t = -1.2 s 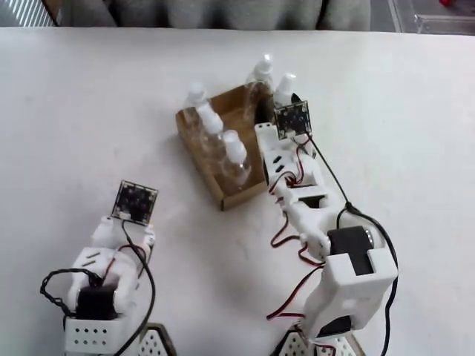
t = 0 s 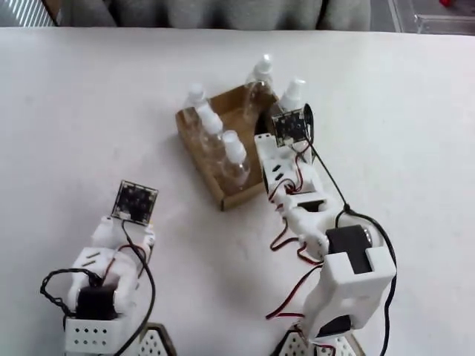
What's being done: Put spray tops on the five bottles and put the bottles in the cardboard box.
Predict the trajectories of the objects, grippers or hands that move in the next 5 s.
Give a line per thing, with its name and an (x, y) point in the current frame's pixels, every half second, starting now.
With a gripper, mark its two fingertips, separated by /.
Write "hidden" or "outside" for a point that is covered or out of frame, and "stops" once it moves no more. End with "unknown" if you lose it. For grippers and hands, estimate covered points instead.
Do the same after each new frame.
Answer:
right gripper: (263, 112)/(307, 104) (262, 112)/(307, 103) (263, 110)/(308, 102) (264, 108)/(310, 99) (265, 102)/(312, 91) (270, 94)/(320, 86) (286, 107)/(341, 101) (313, 125)/(368, 124) (336, 142)/(370, 146) (332, 179)/(340, 181) (323, 213)/(330, 215)

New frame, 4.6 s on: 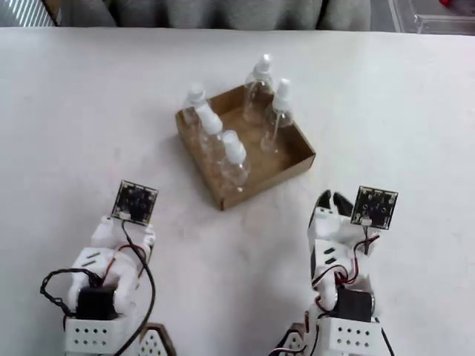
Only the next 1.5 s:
left gripper: (131, 215)/(138, 217) (131, 223)/(139, 225) (131, 238)/(139, 241) (131, 242)/(139, 244)
right gripper: (329, 190)/(335, 192) (322, 218)/(329, 221) (315, 241)/(322, 244) (314, 245)/(321, 248)

